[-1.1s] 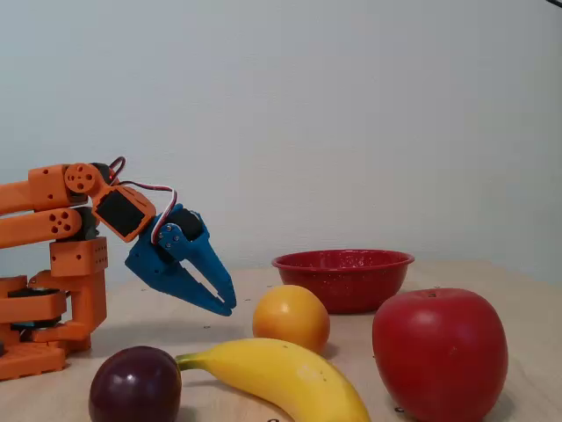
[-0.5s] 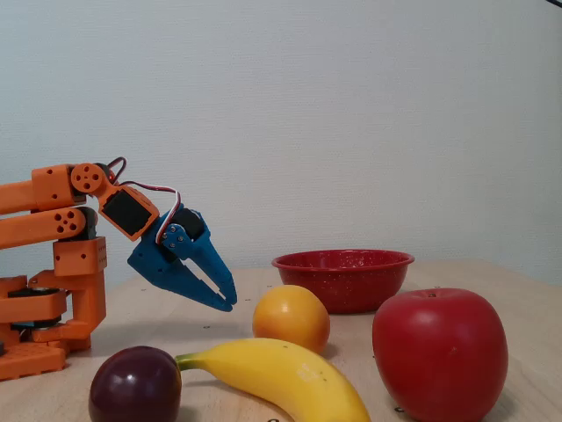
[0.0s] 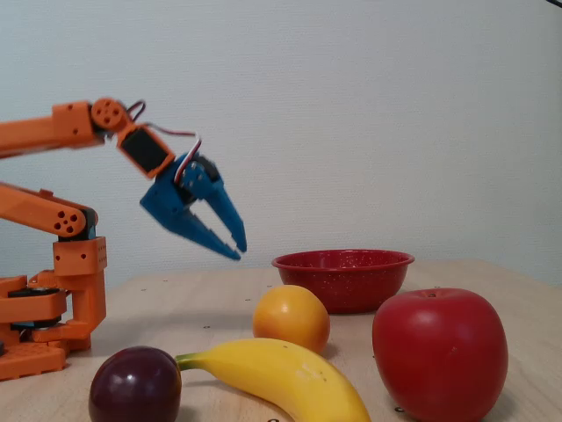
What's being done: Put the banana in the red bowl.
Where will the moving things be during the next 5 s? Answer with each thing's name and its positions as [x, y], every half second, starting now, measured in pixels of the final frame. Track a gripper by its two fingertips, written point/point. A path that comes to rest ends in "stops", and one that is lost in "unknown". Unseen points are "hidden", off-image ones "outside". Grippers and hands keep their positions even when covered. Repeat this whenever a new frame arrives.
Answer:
yellow banana: [286, 376] [286, 376] [286, 376] [286, 376] [286, 376] [286, 376] [284, 376] [277, 319] [281, 233] [300, 230] [318, 227]
blue robot gripper: [239, 258]/[244, 251] [247, 233]/[255, 226] [252, 225]/[270, 220] [246, 293]/[303, 284] [232, 364]/[335, 336] [235, 405]/[334, 370] [264, 417]/[339, 379] [262, 351]/[329, 323] [277, 257]/[334, 241] [297, 251]/[337, 232] [317, 244]/[341, 222]

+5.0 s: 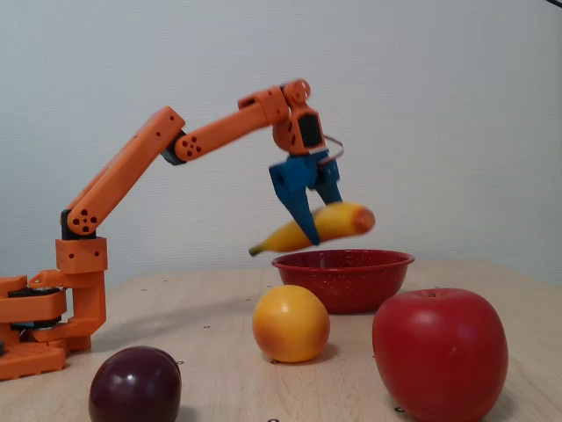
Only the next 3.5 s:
yellow banana: [318, 227] [365, 257] stops
blue robot gripper: [317, 244]/[341, 222] [336, 253]/[372, 229] [335, 160]/[340, 153] [263, 144]/[270, 135] [200, 212]/[205, 203] [194, 258]/[199, 249] [209, 284]/[214, 276] [224, 310]/[228, 302]

